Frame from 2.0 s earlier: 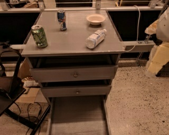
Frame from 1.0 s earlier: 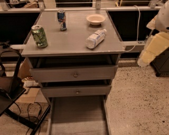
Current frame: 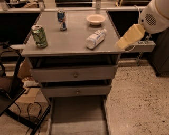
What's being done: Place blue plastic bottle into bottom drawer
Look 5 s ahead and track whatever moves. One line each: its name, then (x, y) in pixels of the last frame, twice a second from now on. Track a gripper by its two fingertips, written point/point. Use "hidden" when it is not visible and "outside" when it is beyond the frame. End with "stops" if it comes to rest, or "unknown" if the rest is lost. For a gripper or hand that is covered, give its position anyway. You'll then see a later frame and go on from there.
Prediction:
robot gripper with yellow fingers: (117, 47)/(144, 24) (112, 42)/(143, 23) (104, 33)/(142, 24) (94, 30)/(128, 26) (88, 27)/(119, 26) (85, 24)/(116, 26) (85, 27)/(114, 30) (87, 30)/(113, 35) (90, 33)/(110, 37) (92, 36)/(107, 39) (93, 37)/(106, 40)

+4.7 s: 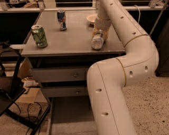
clear plastic bottle with blue label: (99, 39) (99, 39) (105, 39) (117, 38) (131, 36) (140, 37) (127, 57) (110, 83) (101, 98) (99, 102) (97, 108)
robot gripper with yellow fingers: (93, 37)/(106, 40) (93, 37)/(106, 40) (99, 36)/(112, 39) (110, 37)/(123, 40) (122, 33)/(138, 38) (129, 31)/(148, 39) (118, 51)/(135, 59) (104, 78)/(117, 85) (96, 92)/(107, 100) (95, 96)/(105, 104) (92, 102)/(102, 109)

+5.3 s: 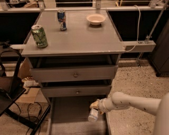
clear plastic bottle with blue label: (95, 112) (94, 117) (94, 119) (93, 120) (92, 119) (86, 124) (87, 125) (87, 125) (85, 125) stops
robot gripper with yellow fingers: (90, 107)/(100, 114) (90, 112)/(99, 118) (89, 115)/(98, 120) (89, 115)/(98, 120) (88, 115)/(97, 121) (85, 112)/(100, 123) (84, 111)/(101, 123) (83, 110)/(101, 122) (83, 108)/(102, 118) (82, 108)/(104, 117) (81, 111)/(106, 120)

